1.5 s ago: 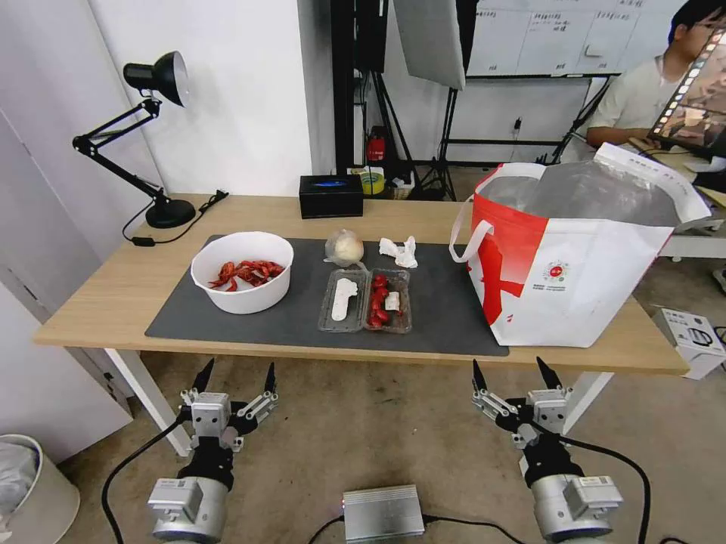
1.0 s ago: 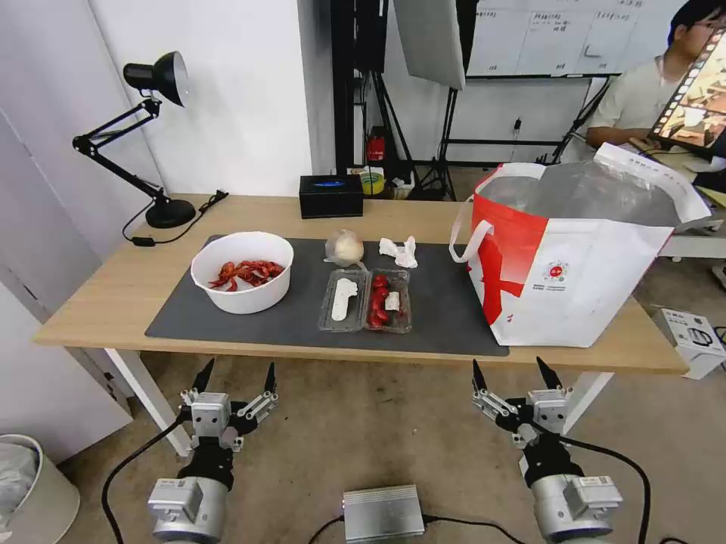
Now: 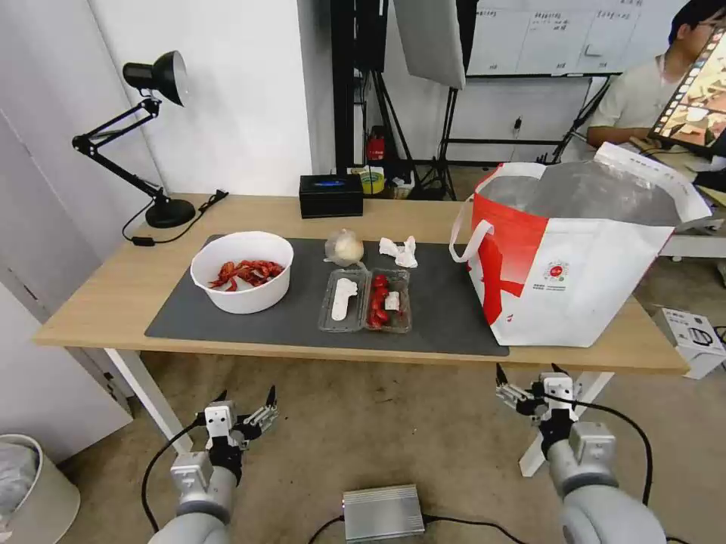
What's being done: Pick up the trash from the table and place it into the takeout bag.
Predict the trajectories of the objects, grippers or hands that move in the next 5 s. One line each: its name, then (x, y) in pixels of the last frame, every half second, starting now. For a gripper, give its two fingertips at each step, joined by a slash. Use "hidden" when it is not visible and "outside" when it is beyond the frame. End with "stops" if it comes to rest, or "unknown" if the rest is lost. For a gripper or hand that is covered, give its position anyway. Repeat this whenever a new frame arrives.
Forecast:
robot's left gripper: (225, 393)/(274, 387) (230, 369)/(278, 363) (246, 340)/(292, 336) (275, 333)/(312, 321) (303, 333)/(334, 313) (328, 331)/(359, 305) (336, 333)/(367, 307) (338, 338)/(370, 314) (336, 333)/(368, 309) (340, 320)/(372, 298) (346, 306)/(379, 288)
robot's right gripper: (554, 367)/(499, 367) (553, 360)/(497, 360) (549, 355)/(493, 356) (544, 347)/(489, 348) (544, 346)/(489, 346) (546, 350)/(491, 350) (548, 352)/(493, 352) (552, 355)/(497, 354) (551, 358)/(497, 356) stops

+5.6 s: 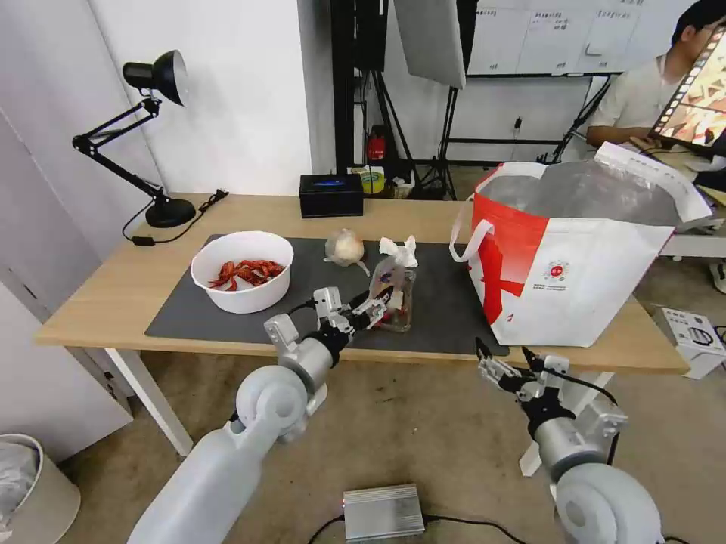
robot's left gripper: (367, 293)/(392, 288) (382, 295)/(387, 295) (389, 302)/(389, 302) (393, 306)/(393, 306) (391, 304)/(391, 304) (391, 304)/(391, 304) (393, 307)/(393, 307) (393, 308)/(393, 308) (393, 306)/(393, 307) (392, 308)/(393, 308) (387, 294)/(396, 299)
robot's right gripper: (524, 351)/(478, 342) (493, 337)/(462, 318) (475, 320)/(457, 291) (463, 304)/(450, 273) (441, 304)/(426, 274) (427, 305)/(412, 276) (422, 305)/(406, 276) (418, 309)/(401, 281) (408, 304)/(400, 292) (398, 300)/(398, 300) (397, 297)/(397, 297)

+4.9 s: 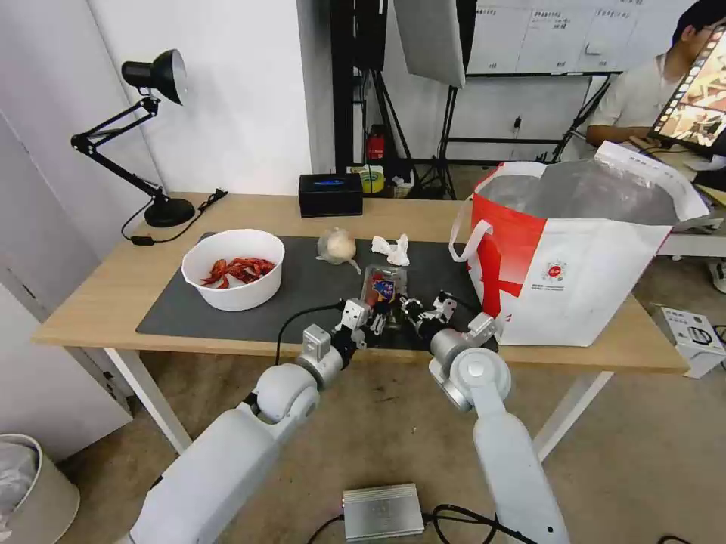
clear plastic clamshell box with red fruit: (383, 297) (383, 295) (383, 292) (396, 278) (441, 224) (509, 185) (567, 155) (588, 168) (601, 180) (583, 193) hidden
robot's left gripper: (391, 301)/(395, 303) (363, 283)/(390, 297) (317, 285)/(358, 304) (300, 289)/(342, 307) (273, 297)/(317, 310) (236, 304)/(282, 315) (240, 306)/(286, 317) (241, 313)/(287, 322) (245, 318)/(290, 328) stops
robot's right gripper: (397, 298)/(397, 298) (397, 293)/(397, 293) (395, 285)/(395, 284) (409, 269)/(408, 268) (453, 221)/(453, 221) (513, 178)/(513, 178) (606, 146)/(606, 146) (633, 150)/(633, 149) (629, 175)/(629, 174) (615, 185)/(616, 179) (610, 196)/(612, 160)

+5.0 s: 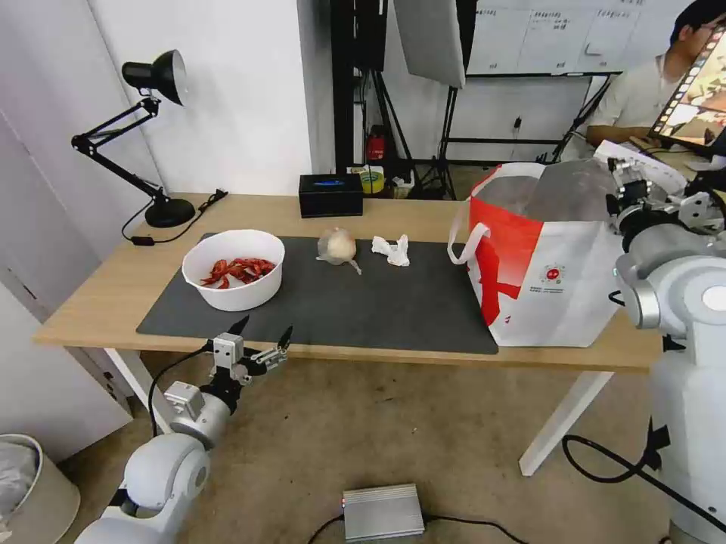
robot's left gripper: (246, 318)/(291, 328) (241, 319)/(287, 328) (237, 321)/(283, 330) (225, 323)/(272, 331) (219, 324)/(267, 332) (214, 324)/(263, 330) (212, 325)/(261, 330) (211, 329)/(259, 334) (210, 336)/(259, 341) (197, 334)/(247, 337) (196, 332)/(247, 335)
robot's right gripper: (610, 196)/(612, 160) (598, 161)/(601, 109) (543, 219)/(513, 197) (550, 262)/(503, 251) (534, 319)/(482, 315) (518, 331)/(468, 328) (515, 333)/(464, 332) (495, 313)/(445, 312) (463, 285)/(418, 284) (441, 255)/(398, 254) (438, 229)/(396, 227)

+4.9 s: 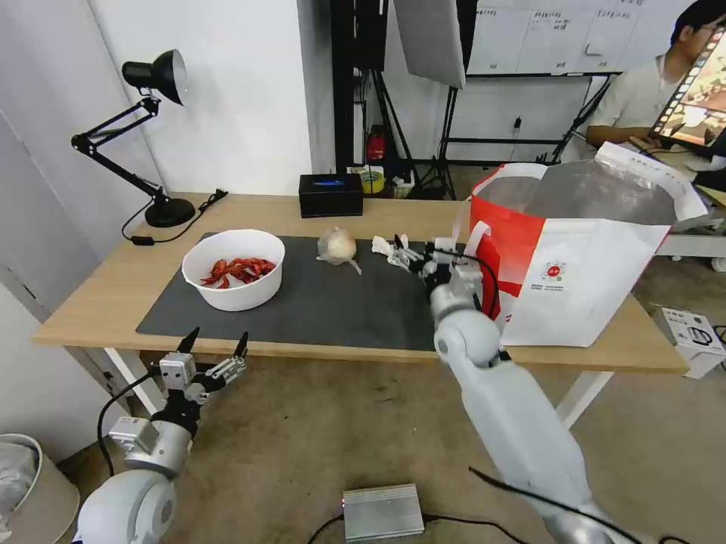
crumpled white tissue: (391, 250) (391, 250) (391, 250) (391, 250) (391, 250) (393, 250) (396, 250) (395, 244) (390, 232) (385, 220) (368, 188)
robot's left gripper: (196, 331)/(247, 334) (202, 334)/(252, 337) (207, 336)/(257, 339) (208, 336)/(258, 339) (207, 338)/(257, 341) (211, 342)/(260, 344) stops
robot's right gripper: (439, 237)/(396, 235) (437, 224)/(396, 221) (429, 234)/(390, 232) (419, 231)/(381, 230) (418, 240)/(381, 240) (413, 246)/(377, 246) (407, 252)/(389, 251) (403, 253)/(392, 252) (399, 241)/(390, 241) (384, 226)/(384, 226) (369, 198)/(369, 198)

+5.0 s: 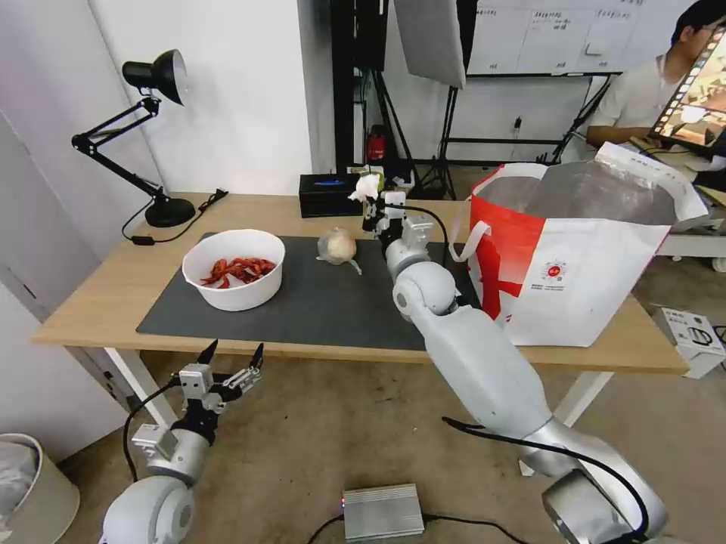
crumpled white tissue: (368, 188) (405, 145) (476, 103) (552, 95) (606, 113) (608, 145) (599, 162) (588, 159) (579, 162) hidden hidden
robot's right gripper: (369, 198)/(369, 198) (396, 148)/(395, 148) (461, 112)/(461, 112) (583, 82)/(583, 82) (606, 125)/(606, 125) (610, 150)/(610, 150) (601, 172)/(601, 171) (616, 181)/(586, 172) (624, 191)/(584, 160) (619, 202)/(589, 163) (619, 169)/(584, 139)

